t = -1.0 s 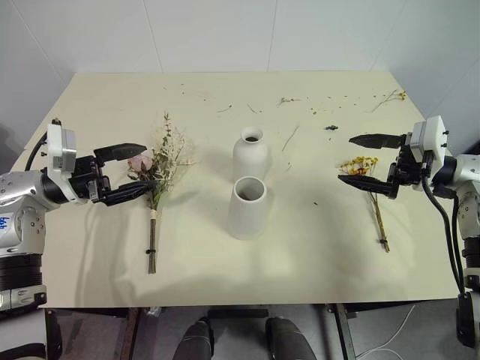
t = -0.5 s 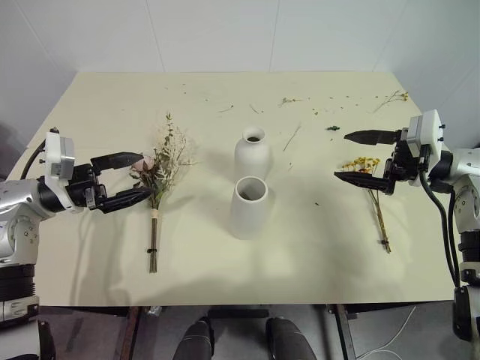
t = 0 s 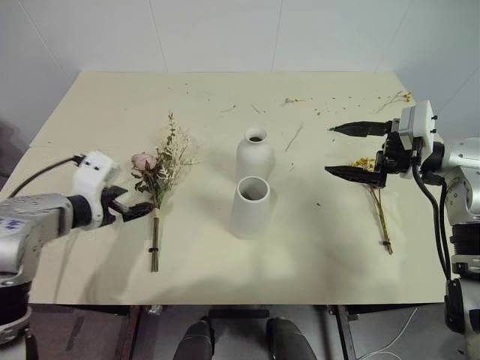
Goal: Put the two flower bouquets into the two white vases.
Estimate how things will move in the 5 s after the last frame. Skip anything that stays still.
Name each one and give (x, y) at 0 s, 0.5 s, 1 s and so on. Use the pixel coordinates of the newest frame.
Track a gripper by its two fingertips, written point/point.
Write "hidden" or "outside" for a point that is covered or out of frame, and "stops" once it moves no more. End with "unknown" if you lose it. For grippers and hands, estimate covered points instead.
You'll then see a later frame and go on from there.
pink rose and white flower bouquet: (159, 178) (159, 178) (159, 180) (155, 98) (183, 35) (231, 28) (258, 33) (255, 52) (236, 79) (247, 87) (231, 88)
left gripper: (129, 191)/(155, 205) (169, 217)/(179, 219) (151, 215)/(154, 218) (164, 138)/(166, 141) (202, 68)/(205, 71) (248, 55)/(251, 58) (271, 62)/(274, 66) (262, 81)/(269, 89) (236, 95)/(251, 114) (212, 119)/(218, 151) (190, 155)/(191, 192)
right gripper: (330, 129)/(325, 168) (321, 137)/(315, 178) (323, 135)/(316, 177) (326, 133)/(319, 180) (348, 125)/(331, 165) (363, 130)/(337, 165) (372, 130)/(341, 164) (372, 130)/(340, 162) (369, 131)/(338, 162) (379, 143)/(351, 168) (401, 174)/(376, 190)

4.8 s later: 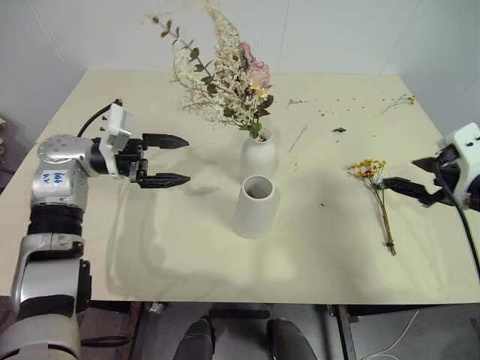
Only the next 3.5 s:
yellow dried flower bouquet: (373, 193) (373, 193) (373, 193) (361, 170) (336, 127) (308, 80) (290, 109) (289, 162)
left gripper: (189, 144)/(191, 178) (191, 172)/(192, 212) (186, 180)/(188, 222) (191, 174)/(191, 214) (197, 172)/(197, 210) (202, 170)/(202, 206) (200, 169)/(201, 204) (196, 166)/(197, 202)
right gripper: (412, 162)/(381, 182) (384, 192)/(369, 202) (375, 202)/(370, 206) (368, 181)/(365, 184) (335, 146)/(332, 149) (296, 109)/(292, 113) (280, 112)/(273, 125) (283, 120)/(270, 146)

